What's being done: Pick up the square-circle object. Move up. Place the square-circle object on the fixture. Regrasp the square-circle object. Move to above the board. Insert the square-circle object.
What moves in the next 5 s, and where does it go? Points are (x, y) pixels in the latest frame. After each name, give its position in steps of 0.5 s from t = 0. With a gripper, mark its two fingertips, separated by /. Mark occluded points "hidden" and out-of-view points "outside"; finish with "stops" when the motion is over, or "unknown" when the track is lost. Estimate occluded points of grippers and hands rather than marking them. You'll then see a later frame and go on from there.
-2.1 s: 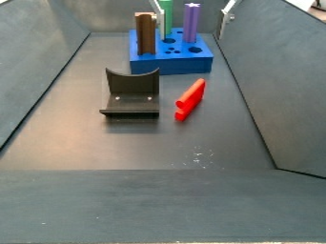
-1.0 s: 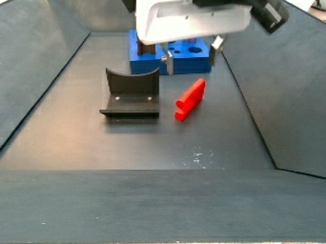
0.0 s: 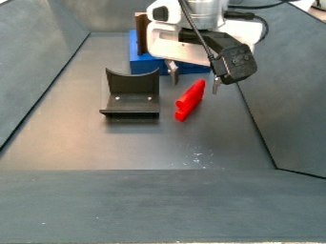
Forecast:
red square-circle peg: (191, 99) (191, 99) (199, 106) (197, 106) (199, 105) (200, 88) (204, 65) (209, 38) (197, 18) (180, 6) (160, 16)
gripper: (177, 84)/(211, 91) (187, 93)/(221, 99) (196, 94)/(211, 97) (195, 94)/(210, 97) (197, 93)/(212, 96) (198, 76)/(214, 79) (200, 59)/(218, 61) (205, 31)/(225, 34) (186, 7)/(207, 9) outside outside

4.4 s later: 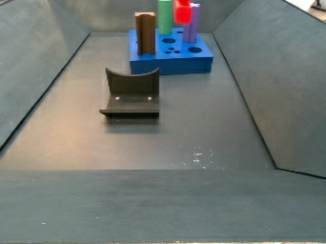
red square-circle peg: (183, 4) (164, 14) (145, 23) (129, 37) (128, 42) (130, 61) (131, 85) stops
gripper: outside outside (138, 8)/(159, 10) (119, 23)/(139, 24) (121, 22)/(140, 23) (123, 55)/(141, 54) (123, 65)/(140, 64) (115, 66)/(146, 66) (106, 45)/(147, 44) (102, 15)/(146, 14) (107, 6)/(149, 4)

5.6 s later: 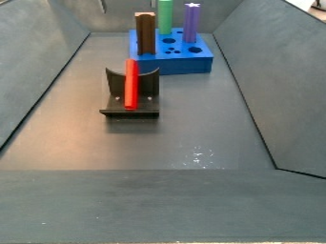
red square-circle peg: (131, 85) (131, 85) (131, 85) (131, 85) (131, 85) (131, 85) (131, 85) (131, 85) (130, 82) (121, 68) (102, 36)
gripper: (107, 10)/(149, 6) (106, 11)/(150, 7) (107, 9)/(152, 7) (107, 7)/(153, 5) (106, 7)/(152, 3) (111, 33)/(154, 29) (115, 62)/(154, 59) (115, 70)/(153, 68) (115, 71)/(153, 68) (113, 53)/(131, 52) (91, 20)/(112, 18)

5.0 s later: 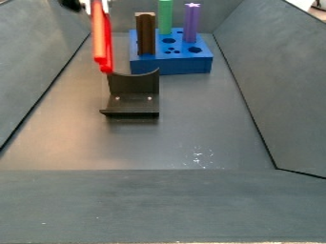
red square-circle peg: (102, 36) (110, 20) (118, 4) hidden hidden hidden hidden hidden hidden hidden hidden
gripper: (91, 20)/(112, 18) outside outside outside outside outside outside outside outside outside outside

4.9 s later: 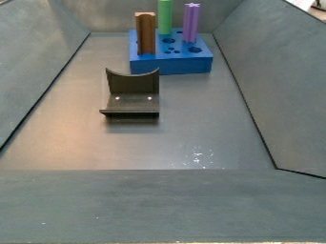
red square-circle peg: hidden hidden (181, 0) hidden hidden (181, 1) (183, 2) (187, 3) (191, 6) (193, 8) (190, 10)
gripper: outside outside outside outside outside outside outside outside outside outside/(192, 1) (186, 1)/(188, 4)

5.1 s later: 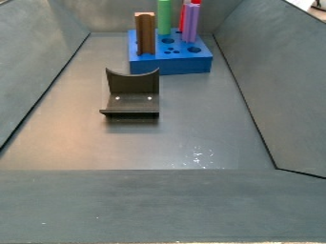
red square-circle peg: (190, 11) (187, 14) (186, 14) (184, 13) (186, 14) (184, 13) (186, 16) (186, 19) (187, 26) (189, 27) (191, 26)
blue board with holes: (170, 52) (170, 52) (170, 52) (170, 52) (170, 52) (170, 52) (170, 52) (171, 51) (170, 53) (173, 53) (177, 52)
brown arch peg: (146, 34) (146, 34) (146, 34) (146, 34) (146, 34) (146, 34) (146, 34) (146, 34) (144, 34) (149, 34) (155, 34)
green oval peg: (164, 17) (164, 17) (164, 17) (164, 17) (164, 17) (164, 17) (164, 17) (165, 17) (166, 18) (169, 18) (171, 17)
purple star peg: (191, 23) (191, 23) (191, 23) (191, 23) (191, 23) (191, 23) (191, 23) (191, 23) (192, 24) (195, 24) (198, 23)
gripper: (185, 2)/(187, 5) (180, 3)/(182, 7) (179, 3)/(182, 7) (177, 3)/(179, 6) (179, 3)/(181, 6) (178, 3)/(180, 6) (180, 5)/(182, 8) (180, 10)/(183, 14) (181, 18)/(183, 22) (181, 20)/(184, 24) (183, 21)/(187, 24)

